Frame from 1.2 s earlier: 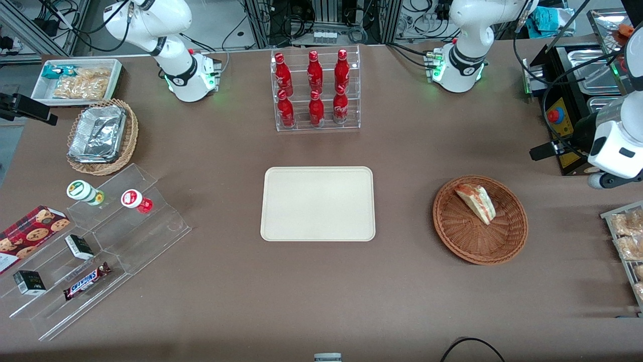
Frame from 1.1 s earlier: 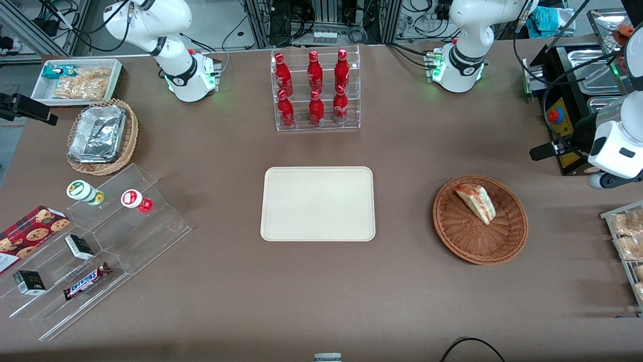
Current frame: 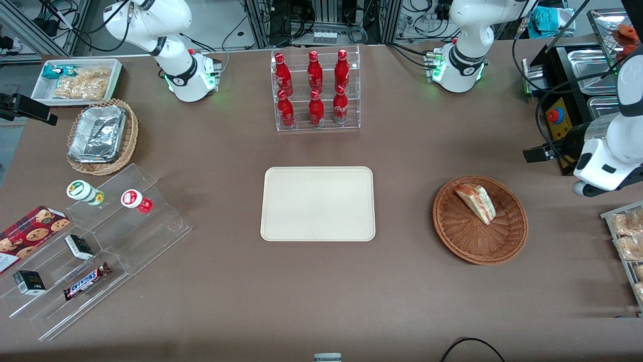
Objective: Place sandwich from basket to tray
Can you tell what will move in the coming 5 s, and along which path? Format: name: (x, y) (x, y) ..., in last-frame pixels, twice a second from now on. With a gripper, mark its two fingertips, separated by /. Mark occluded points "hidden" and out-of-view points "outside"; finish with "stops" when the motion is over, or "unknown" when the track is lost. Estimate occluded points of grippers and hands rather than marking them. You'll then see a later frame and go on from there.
wrapped triangular sandwich: (476, 202) (476, 202) (476, 202) (476, 202) (476, 202) (476, 204) (462, 204) (425, 200) (373, 198) (321, 196) (318, 196)
gripper: (527, 154)/(562, 142) (519, 169)/(550, 155) (500, 201)/(522, 182) (473, 210)/(493, 193) (470, 208)/(490, 192) (468, 206)/(481, 194) (473, 205)/(480, 200) (417, 195)/(422, 193) (339, 185)/(345, 184) (316, 185)/(324, 184) (309, 190)/(329, 187)

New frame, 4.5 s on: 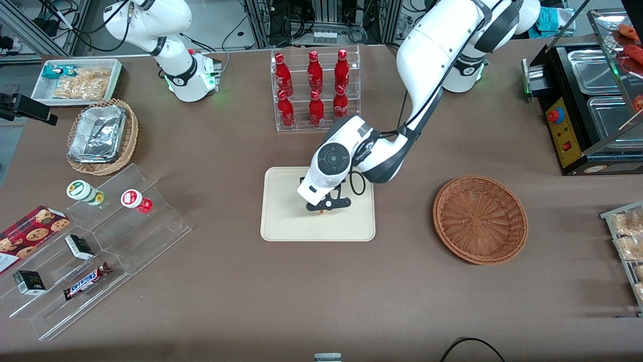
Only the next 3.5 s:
gripper: (316, 185)/(324, 184) (308, 190)/(330, 187) (345, 193)/(376, 185) (466, 165)/(503, 158) (528, 156)/(568, 147) (531, 142)/(572, 132) (531, 135)/(572, 125) (536, 129)/(578, 119)

